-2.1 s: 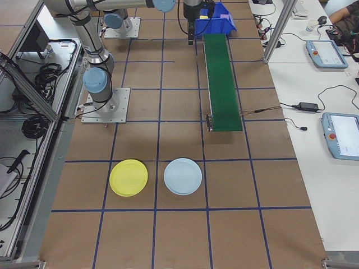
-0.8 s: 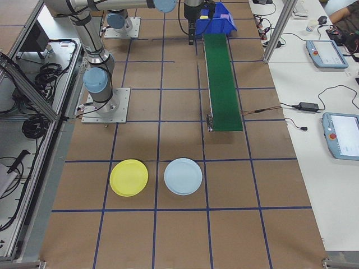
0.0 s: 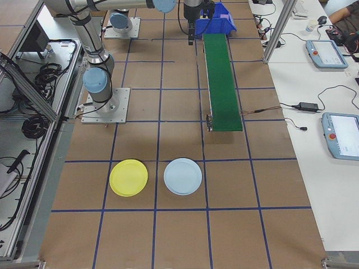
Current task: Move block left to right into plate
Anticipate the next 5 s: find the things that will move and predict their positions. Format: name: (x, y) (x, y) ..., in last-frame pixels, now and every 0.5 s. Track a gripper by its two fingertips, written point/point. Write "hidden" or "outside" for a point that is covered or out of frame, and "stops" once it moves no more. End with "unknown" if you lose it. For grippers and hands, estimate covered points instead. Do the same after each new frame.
yellow cube: hidden hidden hidden hidden (215, 30) (215, 33) (215, 39) (214, 44) (215, 47) (216, 51) (216, 54)
robot's left gripper: (206, 12)/(206, 18) (204, 21)/(203, 25) (207, 20)/(207, 22) (215, 1)/(215, 4) (218, 20)/(218, 24) (215, 29)/(215, 37) (216, 20)/(216, 28) (220, 4)/(220, 12) (225, 3)/(226, 10) (226, 13)/(226, 20) (226, 21)/(226, 24)

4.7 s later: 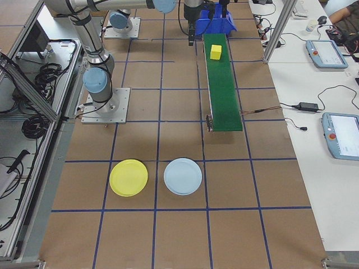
yellow cube: (216, 52) (216, 56) (217, 59) (217, 63) (218, 67) (219, 70) (219, 74) (220, 78) (220, 82) (221, 87) (222, 91)
purple cube: hidden hidden hidden (222, 9) (218, 26) (216, 35) (216, 38) (216, 41) (217, 44) (218, 47) (218, 51)
robot's left gripper: (226, 17)/(226, 22) (226, 21)/(226, 24) (228, 7)/(228, 10) (225, 9)/(224, 12) (220, 27)/(217, 34) (218, 26)/(216, 34) (206, 2)/(203, 10) outside outside outside outside
robot's right gripper: (192, 34)/(191, 46) (192, 34)/(191, 46) (192, 34)/(191, 46) (192, 34)/(191, 46) (192, 35)/(192, 46) (193, 35)/(192, 47) (196, 41)/(195, 53) (208, 58)/(207, 71) (221, 79)/(222, 93) (229, 85)/(230, 100) (230, 84)/(230, 99)

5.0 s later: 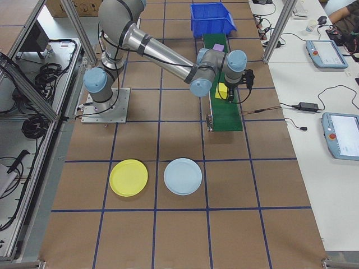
yellow cube: (222, 91) (222, 95) (223, 99) (210, 118) (194, 141) (158, 157) (125, 170) (127, 170) stops
purple cube: (218, 50) (219, 54) (219, 58) (220, 61) (220, 65) (220, 70) (221, 74) (222, 78) (222, 82) (223, 87) (224, 91)
robot's right gripper: (230, 84)/(230, 99) (227, 87)/(226, 101) (222, 100)/(221, 104) (219, 106)/(219, 109) (197, 138)/(197, 142) (149, 162)/(147, 169) (128, 163)/(121, 180) (132, 164)/(124, 182) (163, 147)/(158, 164) (201, 109)/(197, 124) (224, 91)/(220, 105)

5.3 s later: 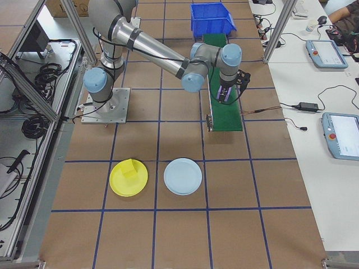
purple cube: (224, 94) (224, 98) (225, 102) (219, 115) (209, 138) (191, 156) (176, 170) stops
robot's right gripper: (229, 86)/(223, 100) (231, 86)/(225, 100) (227, 99)/(226, 103) (224, 107)/(224, 109) (208, 139)/(208, 142) (182, 162)/(182, 172) (176, 160)/(176, 177) (191, 141)/(190, 158) (198, 84)/(198, 98) (196, 43)/(194, 54) (194, 33)/(192, 45)

